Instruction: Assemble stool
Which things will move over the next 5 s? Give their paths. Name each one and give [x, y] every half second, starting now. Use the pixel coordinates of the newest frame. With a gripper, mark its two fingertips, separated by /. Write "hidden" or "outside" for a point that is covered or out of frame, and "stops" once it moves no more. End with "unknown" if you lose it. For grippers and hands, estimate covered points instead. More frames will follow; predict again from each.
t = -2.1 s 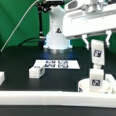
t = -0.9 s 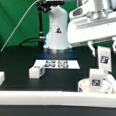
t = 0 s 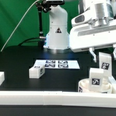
white tagged stool leg: [105, 67] [107, 67] [104, 70] [104, 71] [104, 71] [103, 71] stops
gripper: [100, 61]/[111, 60] [101, 62]/[113, 61] [99, 65]/[110, 63] [98, 66]/[109, 65] [98, 67]/[109, 65] [92, 65]/[113, 63] [92, 55]/[114, 52] [91, 56]/[114, 54] [91, 58]/[112, 56] [91, 58]/[112, 55] [94, 60]/[111, 56]

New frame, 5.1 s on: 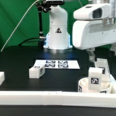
white tagged stool leg: [103, 71] [103, 71] [103, 71] [103, 71] [103, 71] [104, 71] [106, 71] [106, 71] [106, 71] [106, 71] [108, 72]
white tagged stool leg: [95, 79] [95, 79] [95, 79] [95, 79] [95, 79] [94, 78] [92, 77] [90, 76] [89, 76] stops
gripper: [94, 60]/[111, 56] [101, 62]/[108, 57] [103, 66]/[104, 60] [103, 67]/[105, 62] [103, 66]/[104, 63] [101, 66]/[108, 63] [101, 65]/[112, 64] [102, 64]/[113, 65] [102, 64]/[113, 65] [104, 64]/[111, 66] [108, 64]/[111, 67]

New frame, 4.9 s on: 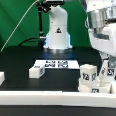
gripper: [107, 64]/[111, 67] [108, 63]/[113, 68] [109, 60]/outside [105, 62]/outside [104, 63]/outside [103, 64]/outside [105, 66]/outside [106, 67]/outside [106, 68]/[110, 63] [107, 69]/[106, 63] [106, 68]/[106, 65]

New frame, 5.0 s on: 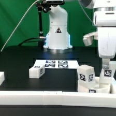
white tagged stool leg: [107, 73] [107, 73] [104, 73] [105, 74] [105, 74] [104, 74] [103, 74] [103, 74] [103, 74] [103, 73] [102, 73]
white tagged stool leg: [86, 76] [86, 76] [84, 76] [85, 76] [85, 76] [86, 76] [87, 76] [89, 77] stops
round white stool seat: [94, 87] [94, 87] [92, 86] [92, 86] [93, 86] [94, 86] stops
gripper: [106, 68]/[106, 65] [105, 68]/[106, 65] [99, 68]/[106, 66] [99, 68]/[109, 67] [99, 68]/[110, 67] [100, 67]/[111, 68] [101, 67]/[110, 68] [104, 67]/[109, 69] [106, 67]/[108, 70] [106, 63]/[112, 68] [103, 64]/[115, 68]

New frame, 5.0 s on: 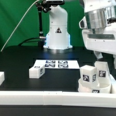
white tagged stool leg: [102, 73] [102, 73] [102, 73] [102, 73] [102, 73] [102, 73] [102, 73] [102, 73] [102, 73] [105, 73] [106, 73]
gripper: [103, 64]/[115, 68] [101, 59]/outside [99, 61]/outside [96, 61]/outside [98, 62]/[114, 58] [99, 63]/[111, 58] [102, 68]/[110, 63] [101, 71]/[109, 66] [103, 70]/[108, 67] [102, 69]/[111, 68] [101, 68]/[112, 68]

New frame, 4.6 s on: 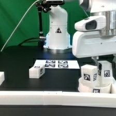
white tagged stool leg: [105, 73] [106, 73] [107, 73] [107, 73] [108, 74] [106, 73] [106, 73] [104, 72] [102, 72] stops
white tagged stool leg: [89, 76] [89, 76] [89, 75] [89, 75] [87, 72] [84, 71] [85, 70] [82, 70] [80, 69] stops
round white stool seat: [95, 86] [95, 86] [95, 86] [95, 85] [94, 84] [93, 82] [92, 80] [91, 81] stops
gripper: [101, 69]/[112, 68] [101, 68]/[112, 68] [100, 68]/[111, 69] [103, 67]/[110, 69] [106, 67]/[110, 69] [107, 66]/[105, 69] [109, 66]/[105, 69] [111, 65]/[104, 70] [105, 56]/[101, 62] [100, 57]/[101, 62] [86, 50]/[93, 53]

